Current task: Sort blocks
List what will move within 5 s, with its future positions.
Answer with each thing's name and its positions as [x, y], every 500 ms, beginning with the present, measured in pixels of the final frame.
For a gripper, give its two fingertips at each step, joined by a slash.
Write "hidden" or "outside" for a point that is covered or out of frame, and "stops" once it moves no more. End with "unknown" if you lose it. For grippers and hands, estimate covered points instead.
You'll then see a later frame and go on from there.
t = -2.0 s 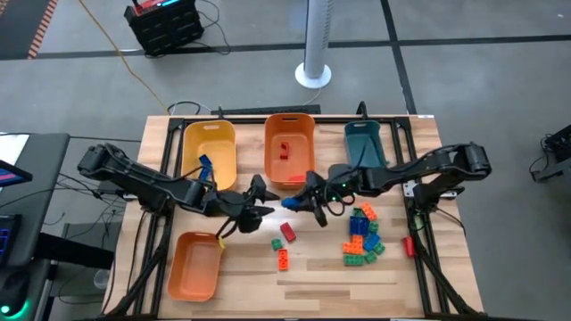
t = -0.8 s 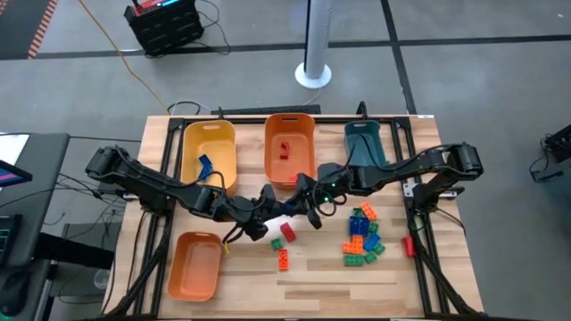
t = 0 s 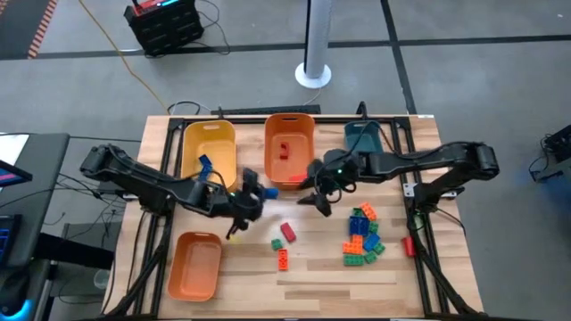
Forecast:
red block: [287, 232] [287, 232] [287, 232] [287, 232] [287, 232] [287, 232] [285, 231] [283, 229] [287, 211] [284, 193] [283, 193]
robot's left gripper: [267, 190]/[266, 198] [216, 162]/[219, 169] [209, 161]/[215, 172] [230, 160]/[235, 173] [228, 160]/[233, 173] [226, 164]/[231, 177] [225, 164]/[231, 177] [227, 166]/[231, 179] [246, 170]/[247, 184] [271, 184]/[270, 198] [279, 179]/[278, 193]
robot's right gripper: [298, 203]/[298, 189] [318, 220]/[319, 205] [331, 226]/[333, 211] [309, 235]/[312, 220] [283, 239]/[290, 224] [286, 238]/[294, 224] [287, 239]/[291, 226] [287, 233]/[289, 226] [292, 215]/[293, 207] [288, 198]/[290, 189] [286, 195]/[288, 186]

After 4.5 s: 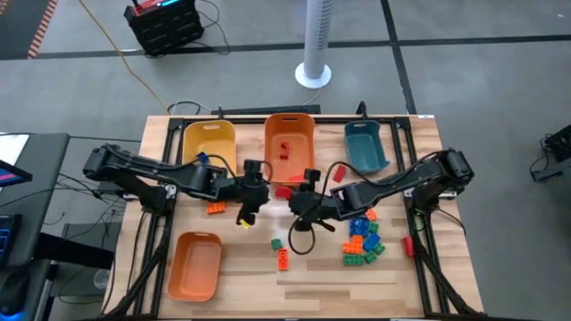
red block: [284, 193] [283, 193] [282, 193] [283, 190] [280, 153] [288, 171] stops
robot's left gripper: [271, 184]/[270, 198] [279, 179]/[278, 193] [279, 184]/[278, 198] [279, 184]/[278, 192] [276, 154]/[277, 161] [279, 145]/[281, 159] [285, 170]/[284, 186] [279, 201]/[275, 217] [264, 180]/[263, 196] [271, 128]/[274, 144] [264, 112]/[272, 122]
robot's right gripper: [288, 198]/[290, 189] [286, 195]/[288, 186] [282, 199]/[283, 190] [291, 193]/[294, 179] [318, 202]/[323, 187] [339, 215]/[343, 200] [355, 222]/[362, 210] [357, 217]/[365, 205] [364, 198]/[372, 186] [347, 152]/[356, 141] [354, 155]/[362, 148]

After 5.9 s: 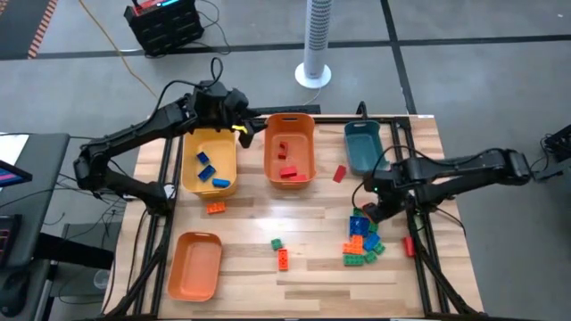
orange block: [368, 211] [368, 212] [368, 212] [369, 212] [370, 212] [352, 185] [361, 156] [361, 150] stops
small green block: [358, 212] hidden hidden [340, 211] stops
robot's left gripper: [262, 115]/[268, 126] [256, 119]/[260, 131] [250, 119]/[254, 131] [249, 117]/[254, 130] [247, 110]/[252, 123] [246, 109]/[252, 120] [244, 107]/[251, 117] [243, 109]/[250, 119] [247, 122]/[252, 133] [267, 199]/[271, 209] [275, 250]/[286, 253]
robot's right gripper: [374, 224]/[385, 219] [366, 212]/[378, 208] [363, 211]/[374, 205] [362, 212]/[373, 206] [362, 213]/[368, 208] [344, 178]/[349, 175] [360, 140]/[365, 138] [356, 150]/[364, 146] [353, 148]/[361, 141] [344, 154]/[352, 145] [344, 159]/[350, 148]

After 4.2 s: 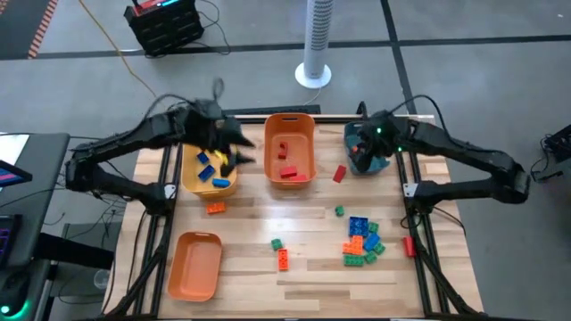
orange block: [283, 259] [283, 259] [283, 259] [283, 259] [282, 259] [281, 259] [277, 259] [273, 260] hidden [304, 121] [313, 111]
robot's left gripper: [256, 149]/[257, 162] [275, 229]/[283, 237] [275, 256]/[285, 258] [278, 249]/[288, 252] [277, 259]/[293, 260] [271, 259]/[288, 260] [269, 260]/[283, 262] [273, 259]/[280, 262] [290, 173]/[297, 178] [303, 110]/[307, 114] [316, 106]/[320, 111]
robot's right gripper: [349, 155]/[357, 146] [343, 157]/[350, 146] [344, 159]/[350, 147] [343, 158]/[348, 146] [343, 158]/[348, 146] [343, 159]/[348, 146] [343, 158]/[348, 146] [343, 159]/[348, 146] [341, 169]/[343, 158] [321, 140]/[329, 129] [310, 130]/[320, 120]

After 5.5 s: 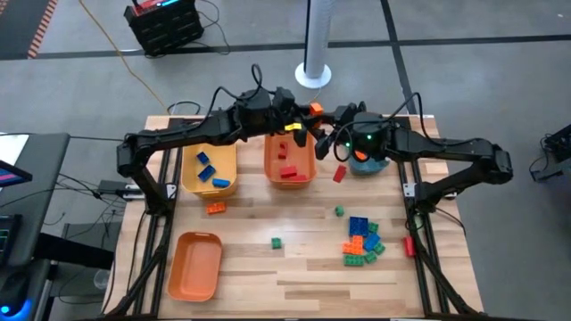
orange block: [316, 113] [314, 114] [321, 115] [359, 121] [358, 135] [357, 146] stops
robot's left gripper: [318, 110]/[322, 116] [317, 111]/[322, 117] [306, 105]/[314, 116] [282, 121]/[291, 132] [278, 124]/[286, 136] [264, 133]/[272, 145] [264, 128]/[272, 141] [263, 124]/[270, 137] [257, 130]/[263, 144] [259, 136]/[264, 150] [263, 134]/[268, 148]
robot's right gripper: [306, 126]/[316, 115] [309, 125]/[313, 120] [318, 124]/[322, 120] [357, 133]/[361, 130] [363, 156]/[367, 154] [359, 160]/[366, 156] [348, 160]/[355, 153] [331, 205]/[338, 196] [333, 211]/[343, 205] [337, 214]/[347, 209] [332, 208]/[335, 207]

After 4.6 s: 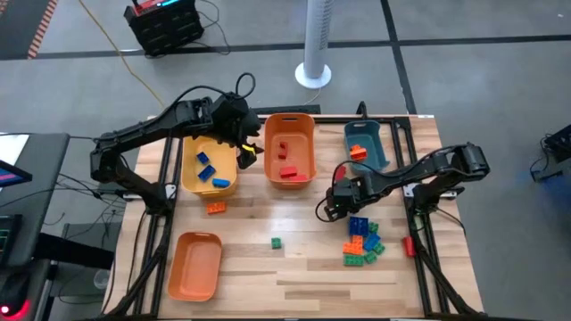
robot's left gripper: [259, 136]/[264, 150] [263, 136]/[267, 150] [270, 138]/[274, 153] [274, 128]/[279, 143] [273, 129]/[279, 143] [267, 139]/[274, 152] [259, 153]/[266, 166] [241, 137]/[249, 149] [237, 136]/[245, 148] [236, 136]/[244, 149] [233, 135]/[240, 148]
robot's right gripper: [338, 213]/[347, 208] [331, 205]/[332, 204] [338, 193]/[339, 192] [346, 186]/[351, 183] [335, 167]/[340, 159] [325, 146]/[328, 137] [321, 132]/[324, 124] [321, 128]/[323, 120] [324, 136]/[326, 129] [324, 149]/[326, 144] [333, 147]/[335, 142]

